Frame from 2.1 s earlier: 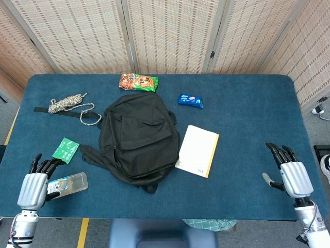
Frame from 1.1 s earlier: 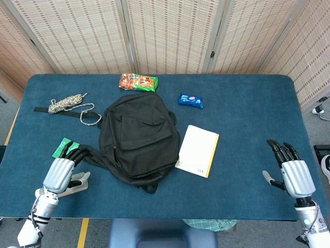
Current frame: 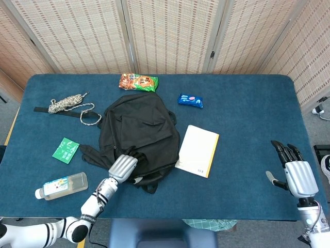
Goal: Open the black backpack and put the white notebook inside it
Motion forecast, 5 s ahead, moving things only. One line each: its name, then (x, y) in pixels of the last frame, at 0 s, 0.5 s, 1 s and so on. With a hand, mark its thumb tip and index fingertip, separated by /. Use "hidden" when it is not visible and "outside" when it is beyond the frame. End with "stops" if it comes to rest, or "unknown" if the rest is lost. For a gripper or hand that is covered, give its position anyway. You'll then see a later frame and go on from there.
white notebook: (197, 151) (197, 151) (197, 151) (197, 151) (197, 151) (197, 151) (196, 150) (193, 148) (186, 144) stops
left robot hand: (142, 178)/(145, 156) (133, 168)/(135, 152) (129, 157)/(131, 147) (124, 146)/(125, 138) (123, 143)/(124, 137) (123, 144)/(124, 138) (123, 145)/(124, 139) (123, 145)/(124, 139) (123, 145)/(123, 138) (121, 144)/(122, 138) (120, 143)/(121, 136)
right robot hand: (267, 172)/(271, 141) (267, 172)/(272, 142) (250, 173)/(249, 145) (225, 173)/(217, 151) (211, 173)/(200, 153) (209, 171)/(197, 154) (207, 170)/(195, 154) (201, 166)/(190, 151) (192, 162)/(187, 152) (189, 163)/(182, 155) (191, 161)/(187, 156)

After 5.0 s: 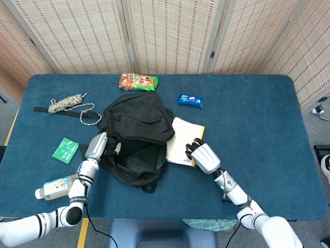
white notebook: (185, 142) (191, 146) (181, 163) (159, 181) (145, 174) (134, 160) (131, 150) (134, 142) stops
left robot hand: (120, 143)/(121, 136) (122, 139)/(123, 133) (126, 133)/(126, 126) (126, 128)/(126, 121) (127, 127)/(127, 120) (128, 128)/(128, 121) (126, 129)/(126, 121) (125, 129)/(124, 121) (122, 121)/(120, 113) (117, 110)/(113, 101) (117, 109)/(113, 100)
right robot hand: (191, 161)/(187, 156) (200, 166)/(196, 160) (200, 184)/(194, 177) (181, 198)/(174, 194) (161, 190)/(155, 185) (144, 174)/(139, 169) (139, 162)/(133, 157) (139, 152)/(135, 147) (138, 151)/(132, 142) (137, 151)/(127, 137) (144, 160)/(130, 148)

